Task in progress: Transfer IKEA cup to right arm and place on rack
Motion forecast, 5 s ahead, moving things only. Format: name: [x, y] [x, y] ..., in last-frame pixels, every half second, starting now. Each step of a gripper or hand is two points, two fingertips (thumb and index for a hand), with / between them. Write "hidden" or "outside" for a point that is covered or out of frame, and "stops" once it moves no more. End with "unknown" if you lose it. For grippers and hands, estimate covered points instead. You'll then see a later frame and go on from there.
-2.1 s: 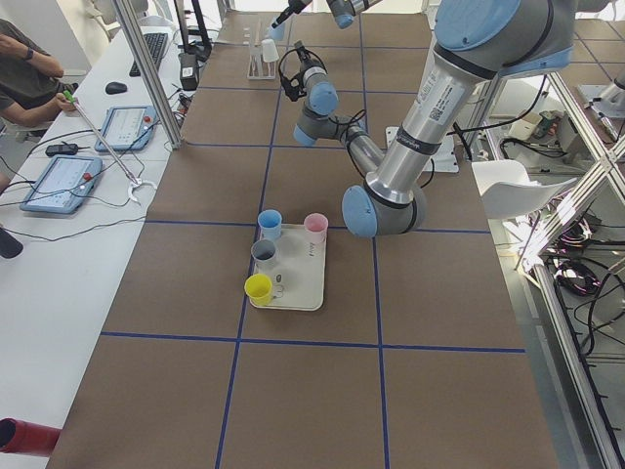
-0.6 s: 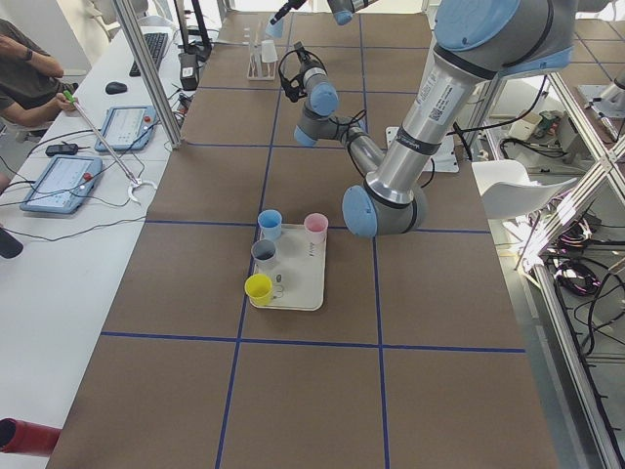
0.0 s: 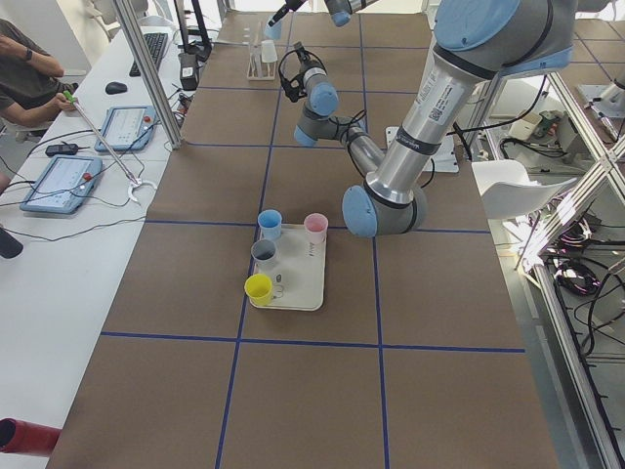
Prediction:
hand on the right: [4, 38]/[1, 47] [4, 39]/[1, 47] [3, 39]/[1, 47] [3, 39]/[1, 47] [3, 39]/[1, 47] [3, 39]/[1, 47] [3, 39]/[1, 47] [19, 45]/[19, 51] [47, 55]/[50, 59] [76, 65]/[80, 67] [86, 72]/[92, 73]
robot's left gripper: [308, 64]/[299, 46] [308, 65]/[299, 47] [307, 66]/[298, 49] [307, 67]/[298, 49] [307, 67]/[298, 49] [289, 100]/[285, 79] [272, 165]/[274, 144] [280, 198]/[283, 178] [297, 219]/[300, 199] [312, 233]/[314, 214] [318, 241]/[320, 222]
robot's right gripper: [270, 26]/[274, 23] [269, 28]/[273, 24] [267, 31]/[271, 27] [267, 35]/[270, 31] [267, 37]/[271, 31] [265, 33]/[270, 28] [272, 27]/[277, 22] [277, 28]/[281, 23] [280, 32]/[283, 27] [283, 35]/[286, 30] [285, 34]/[288, 30]

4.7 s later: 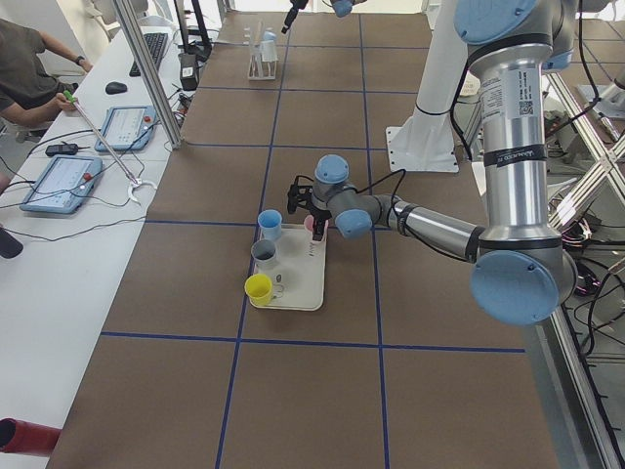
pink cup: [315, 228] [317, 227] [318, 225] [319, 207] [310, 154] [301, 98] [300, 57] [310, 42] [316, 32] [319, 27] [321, 24]
hand on the right: [90, 70]/[96, 70] [82, 74]/[88, 75] [74, 78]/[81, 80] stops
robot's left gripper: [316, 238]/[318, 219] [318, 242]/[320, 225] [319, 236]/[320, 232] [320, 217]/[320, 216] [305, 148]/[305, 147] [302, 84]/[302, 83] [305, 68]/[305, 67] [317, 53]/[316, 53] [323, 43]/[323, 42] [325, 38]/[324, 38] [327, 36]/[326, 36]
robot's right gripper: [284, 35]/[287, 30] [285, 34]/[288, 30] [286, 34]/[289, 30] [288, 34]/[290, 30] [296, 40]/[298, 40] [302, 34]/[308, 45] [304, 21]/[314, 40] [307, 11]/[319, 33] stops

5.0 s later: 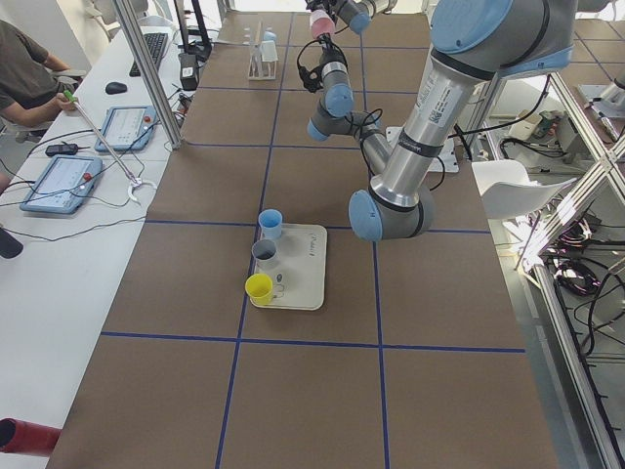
pink cup: [321, 23] [321, 22] [315, 18] [307, 14] [290, 13] [280, 14] [281, 15] [278, 14] [272, 14] stops
robot's left gripper: [327, 36]/[326, 36] [327, 33]/[326, 32] [326, 36]/[323, 30] [322, 43]/[312, 24] [307, 50]/[298, 30] [299, 60]/[291, 39] [296, 64]/[290, 42] stops
robot's right gripper: [308, 10]/[322, 33] [310, 10]/[322, 32] [312, 12]/[322, 29] [306, 9]/[316, 25] [279, 5]/[288, 17] [274, 15]/[280, 17] [278, 17]/[281, 13] [277, 15]/[278, 10] [267, 15]/[269, 10] [267, 18]/[269, 12] [268, 20]/[270, 15]

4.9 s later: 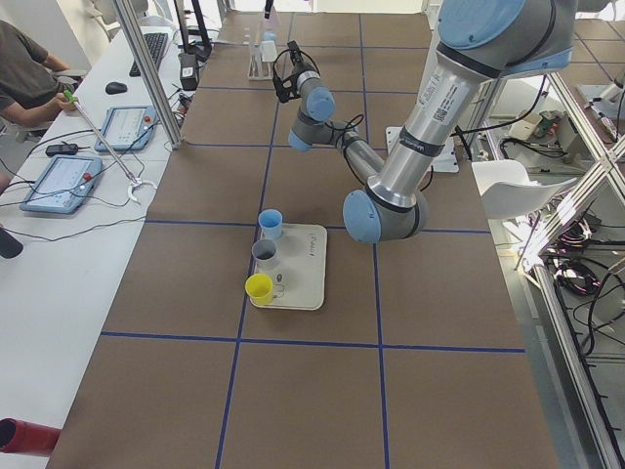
pink cup: [270, 19] [270, 21] [270, 23] [271, 26] [271, 29] stops
robot's left gripper: [297, 68]/[290, 46] [297, 68]/[290, 46] [297, 68]/[290, 46] [297, 68]/[290, 46] [297, 68]/[290, 46] [296, 68]/[289, 46] [283, 80]/[280, 56] [244, 126]/[249, 101] [226, 213]/[240, 193] [230, 276]/[246, 256] [243, 299]/[255, 278]
robot's right gripper: [268, 20]/[270, 14] [268, 22]/[270, 16] [268, 23]/[270, 17] [269, 26]/[271, 20] [270, 29]/[271, 23] [269, 31]/[270, 24] [266, 29]/[268, 21] [265, 29]/[267, 21] [267, 28]/[268, 20] [278, 26]/[279, 19] [283, 26]/[283, 19]

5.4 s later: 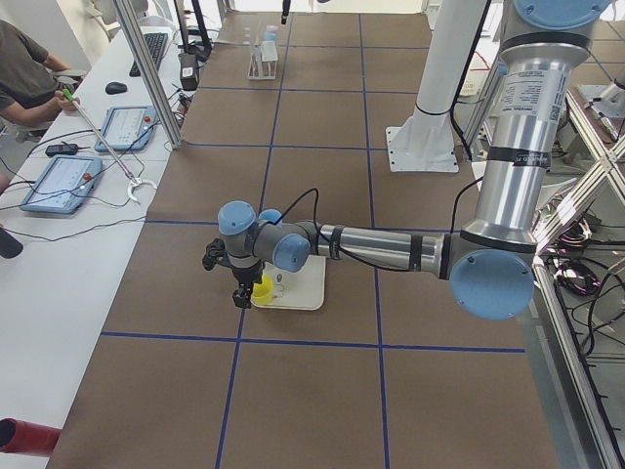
yellow cup: [259, 289] [259, 290] [259, 290] [260, 290] [252, 278] [244, 265] [249, 204] hidden hidden hidden hidden
reacher tool with green handle: [106, 144] [106, 139] [106, 135] stops
hand on the left: [70, 97]/[76, 104] [73, 94]/[78, 101] [75, 90]/[80, 98] [78, 87]/[82, 95] [80, 88]/[84, 96] stops
robot's left gripper: [248, 306]/[259, 284] [251, 306]/[260, 286] [255, 306]/[264, 286] [257, 307]/[262, 296] [260, 294]/[260, 293] [236, 284]/[236, 283] [241, 217]/[241, 216] [271, 140]/[271, 139] [294, 98]/[294, 97] [300, 65]/[300, 64] [299, 53]/[299, 52]
robot's right gripper: [284, 26]/[284, 20] [286, 25]/[286, 20] [287, 25]/[287, 19] [287, 25]/[287, 19] [287, 25]/[287, 19] [287, 24]/[287, 19] [287, 20]/[287, 16] [288, 23]/[290, 24] [287, 33]/[291, 42] [289, 33]/[296, 46] [290, 22]/[300, 41]

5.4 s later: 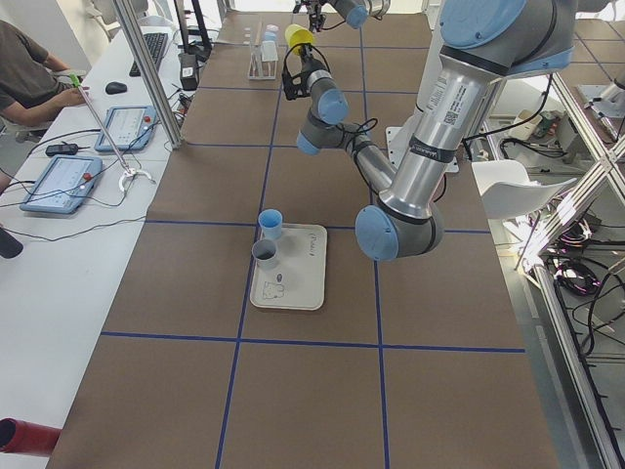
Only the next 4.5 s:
yellow cup: [299, 39] [302, 32] [306, 25] [308, 21] [308, 21] [297, 21] [276, 22] [255, 23] [247, 25] [240, 27]
robot's left gripper: [301, 51]/[301, 50] [306, 44]/[306, 43] [310, 38]/[310, 37] [310, 33]/[310, 32] [310, 34]/[310, 31] [309, 42]/[306, 26] [284, 63]/[281, 46] [263, 91]/[264, 71] stops
robot's right gripper: [295, 14]/[307, 36] [293, 10]/[307, 33] [293, 9]/[307, 33] [294, 9]/[307, 33] [295, 15]/[305, 32] [295, 16]/[304, 32] [272, 29]/[279, 40] [246, 19]/[252, 21] [231, 13]/[238, 10] [228, 24]/[234, 19]

